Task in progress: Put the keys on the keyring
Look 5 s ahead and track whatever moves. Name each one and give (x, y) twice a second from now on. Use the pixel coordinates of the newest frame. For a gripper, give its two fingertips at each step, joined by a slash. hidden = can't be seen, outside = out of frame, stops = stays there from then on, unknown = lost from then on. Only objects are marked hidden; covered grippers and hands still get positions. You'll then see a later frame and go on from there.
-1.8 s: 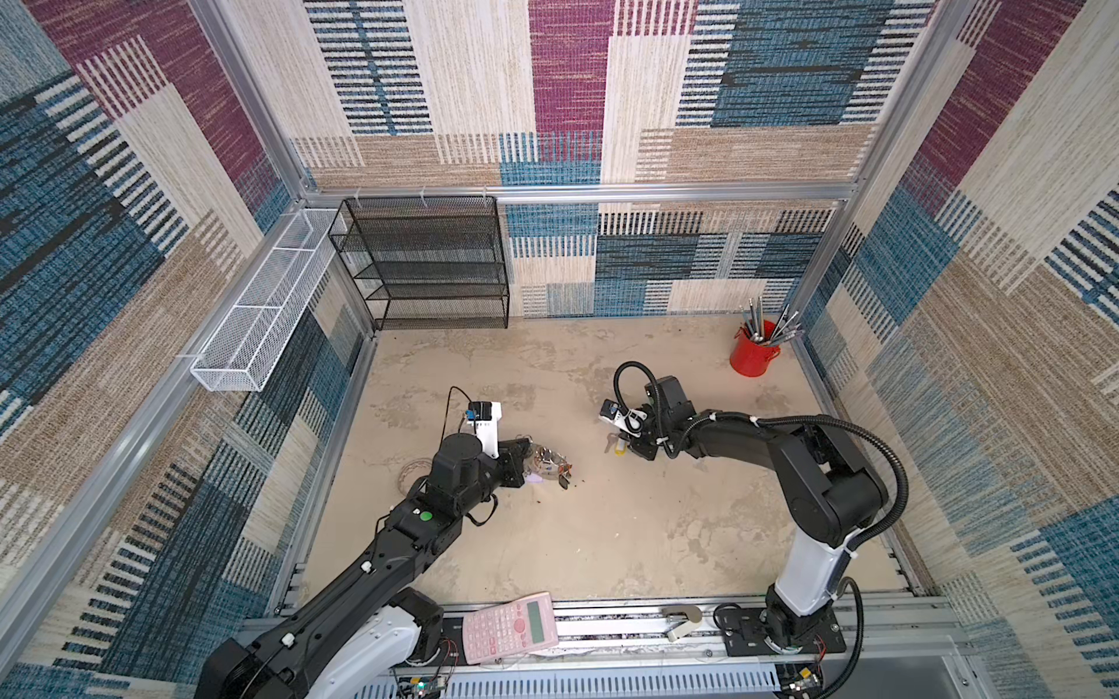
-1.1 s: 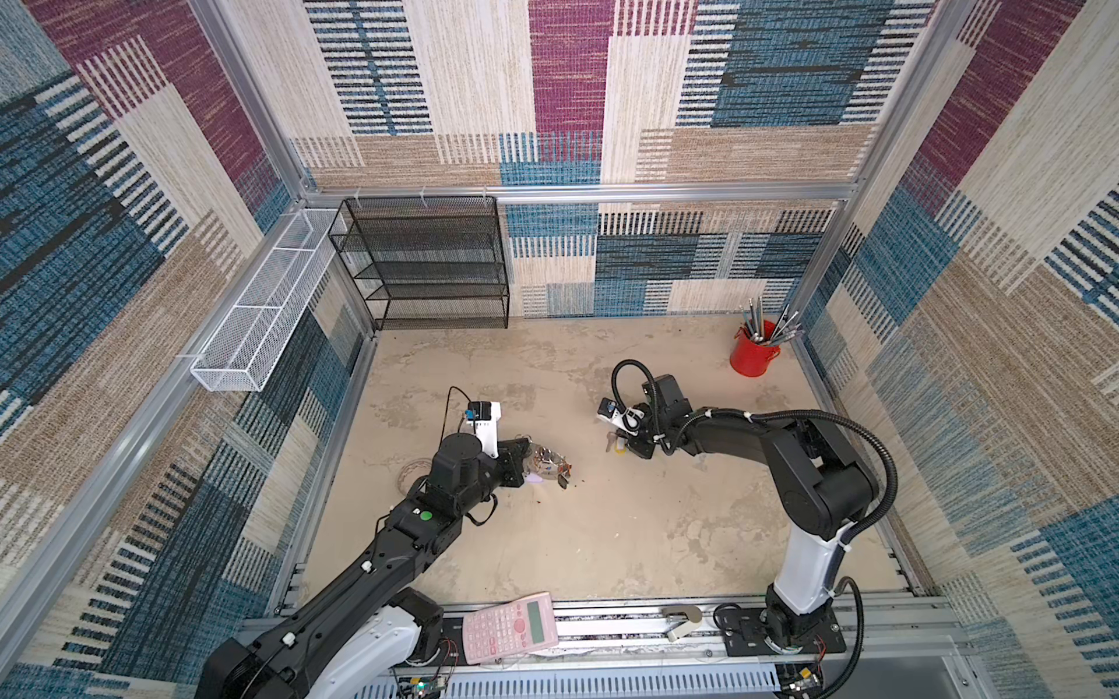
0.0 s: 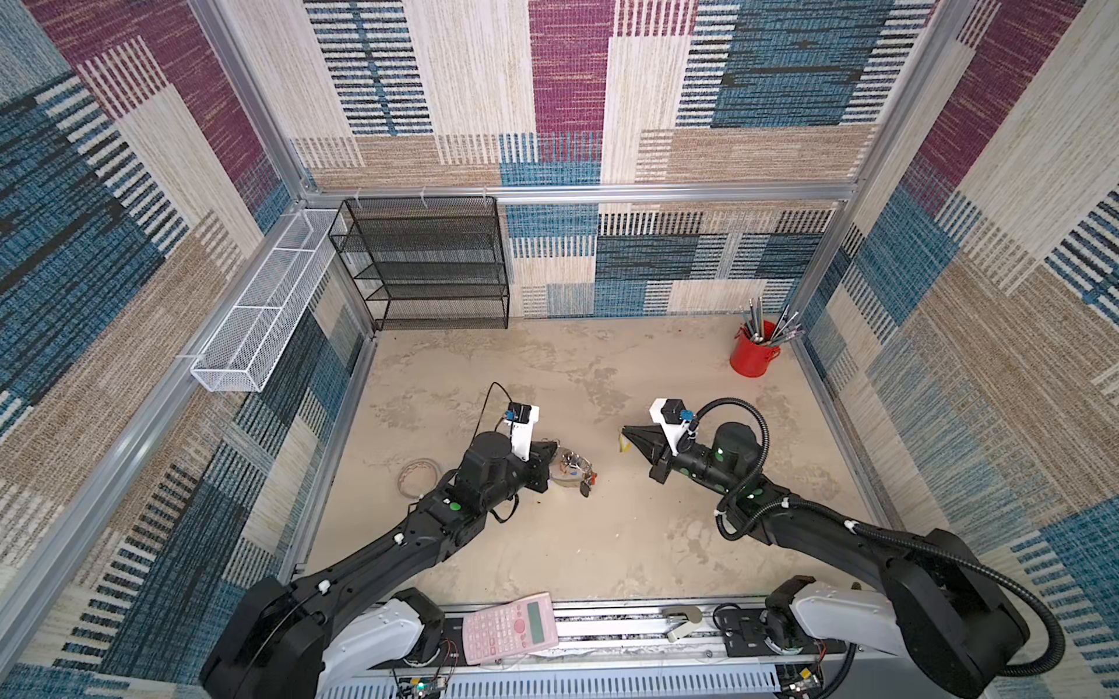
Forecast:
large keyring with keys: (572, 468) (603, 463) (600, 468) stops
yellow-headed key: (622, 442) (610, 454) (601, 453) (600, 459) hidden hidden hidden hidden hidden hidden hidden
left gripper: (558, 446)/(556, 453) (591, 439)/(589, 444) stops
right gripper: (622, 428)/(622, 433) (614, 440)/(614, 446) (605, 437)/(605, 442) (603, 448)/(604, 452) (598, 456)/(600, 460) (600, 448)/(601, 453) stops

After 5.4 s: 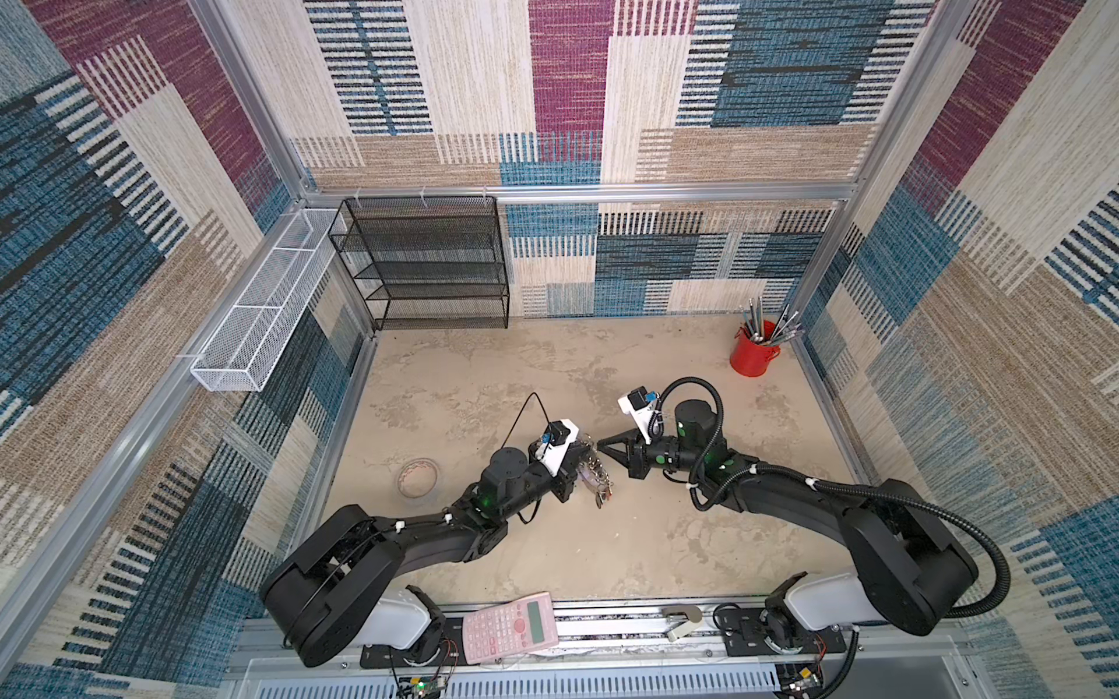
large keyring with keys: (593, 474) (598, 472) (603, 470) (612, 460) (615, 447) (625, 432) (633, 436) (630, 442) (624, 448) stops
left gripper: (589, 446)/(587, 451) (591, 443)/(590, 448) (593, 440)/(593, 446) (603, 423)/(603, 428) (619, 412)/(619, 418) (621, 397)/(621, 403) (623, 402)/(623, 407) (624, 408)/(624, 413) stops
right gripper: (596, 442)/(596, 447) (600, 441)/(600, 446) (603, 440)/(603, 446) (612, 426)/(614, 432) (626, 428)/(626, 433) (635, 427)/(635, 437) (652, 395)/(646, 405) (637, 401)/(634, 413) (632, 405)/(630, 417) (629, 409)/(627, 419) (625, 413)/(625, 421)

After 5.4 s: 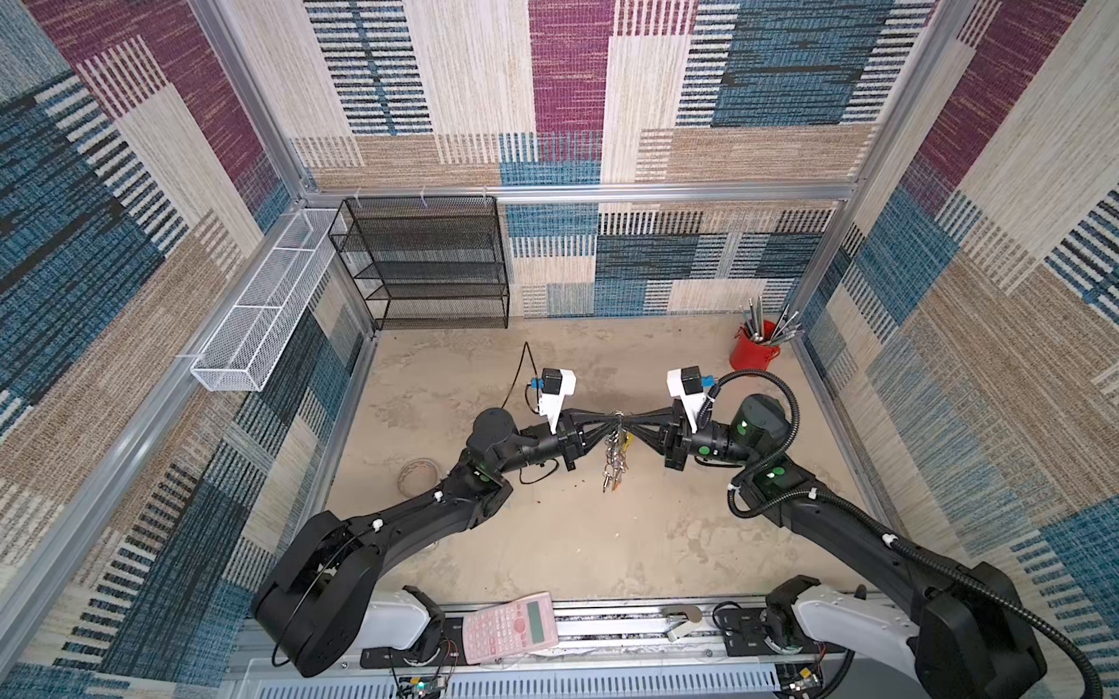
left gripper: (619, 416)/(619, 421) (603, 404)/(609, 415) (595, 402)/(603, 420) (601, 409)/(606, 422) (610, 418)/(612, 423) (610, 419)/(612, 425) (605, 418)/(605, 423) (607, 418)/(607, 423) (608, 414)/(608, 419) (611, 401)/(611, 406) (614, 398)/(614, 403)

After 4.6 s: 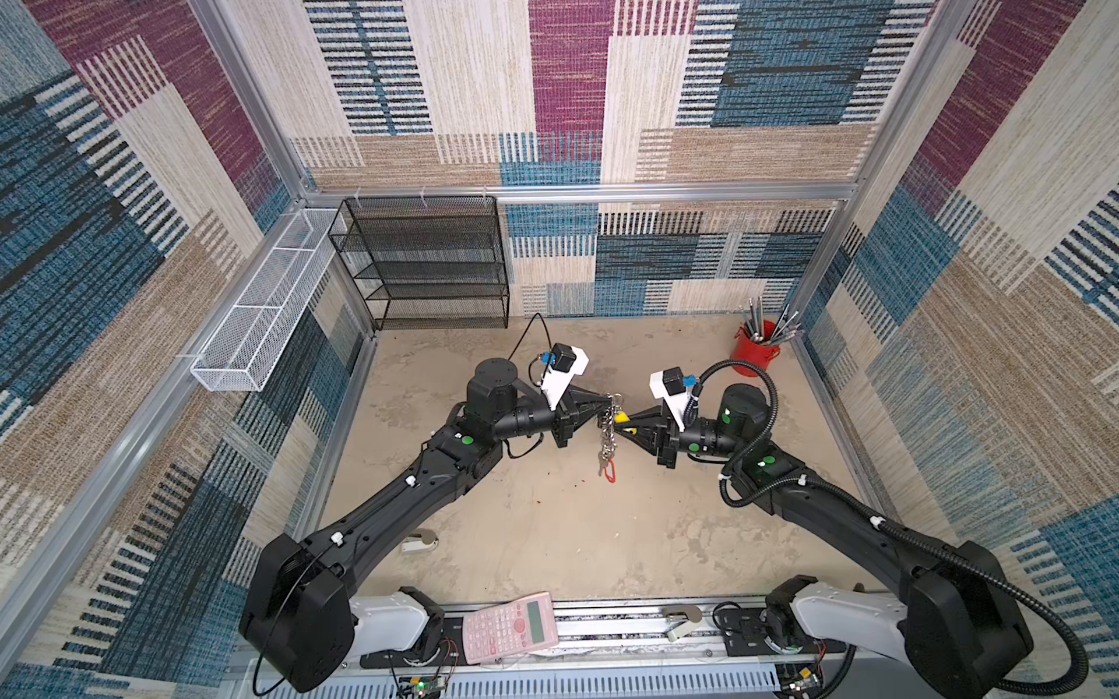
right gripper: (617, 418)/(615, 428) (634, 403)/(630, 415) (651, 387)/(644, 401) (634, 391)/(631, 405) (620, 397)/(619, 406) (616, 399)/(616, 405) (616, 400)/(616, 405) (618, 400)/(618, 405) (618, 402)/(618, 407) stops

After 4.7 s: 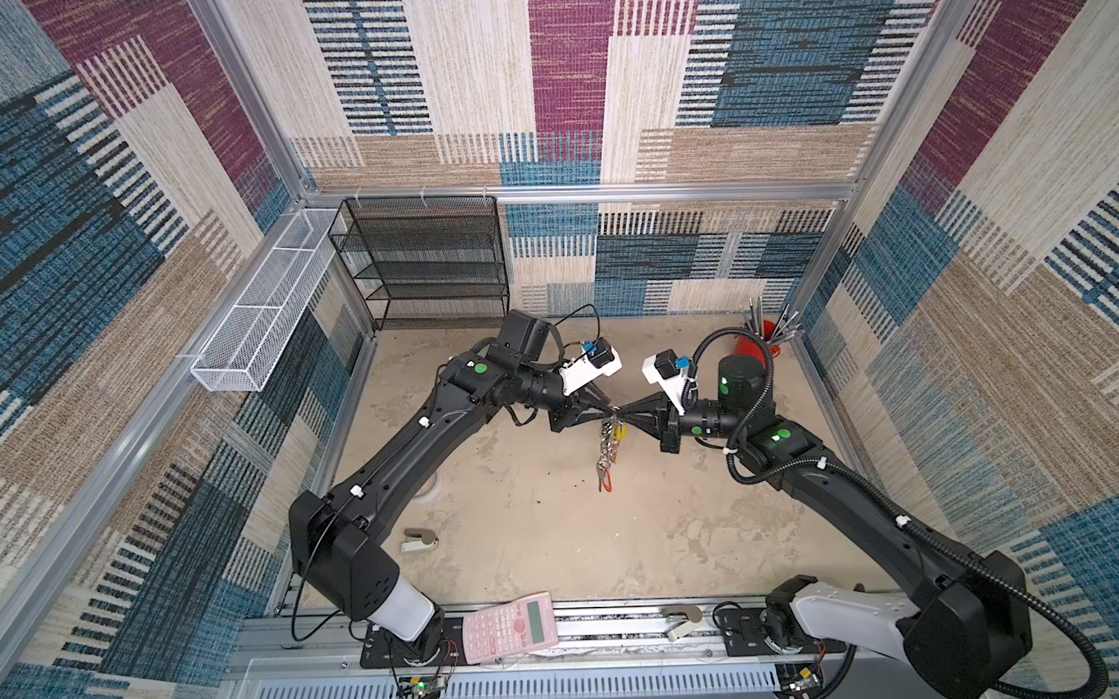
large keyring with keys: (608, 451) (609, 454) (610, 457) (613, 455) (615, 453) (611, 452) (606, 447) (601, 442) (629, 440) stops
right gripper: (615, 409)/(615, 414) (620, 406)/(618, 415) (624, 403)/(620, 416) (625, 408)/(621, 421) (621, 412)/(621, 422) (621, 412)/(621, 417) (621, 408)/(621, 415) (621, 404)/(621, 412) (652, 384)/(645, 398) (642, 388)/(637, 401) (632, 393)/(629, 404)

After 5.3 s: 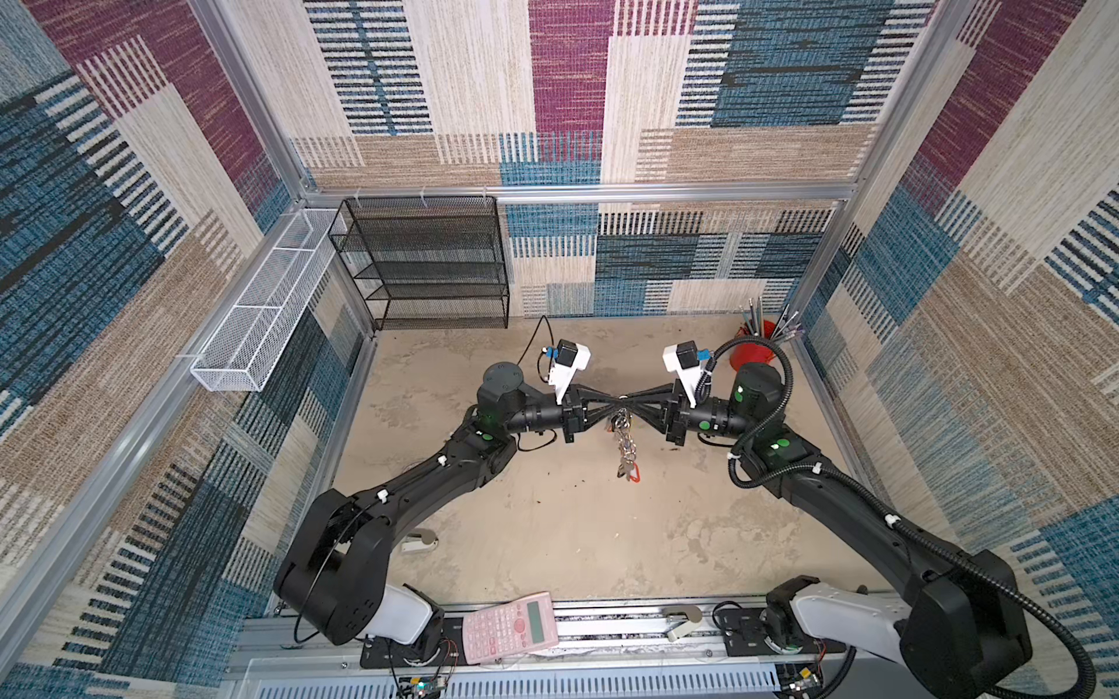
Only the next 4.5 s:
large keyring with keys: (624, 442) (621, 444) (608, 442) (603, 446) (602, 450) (600, 454) (601, 457) (605, 460) (612, 460) (615, 454)
right gripper: (626, 395)/(624, 405) (622, 398)/(621, 405) (619, 403)/(619, 408) (617, 406)/(617, 411) (614, 409)/(614, 415) (612, 412)/(612, 418) (612, 415)/(612, 420) (618, 410)/(616, 419) (628, 404)/(625, 419) (629, 411)/(628, 425)

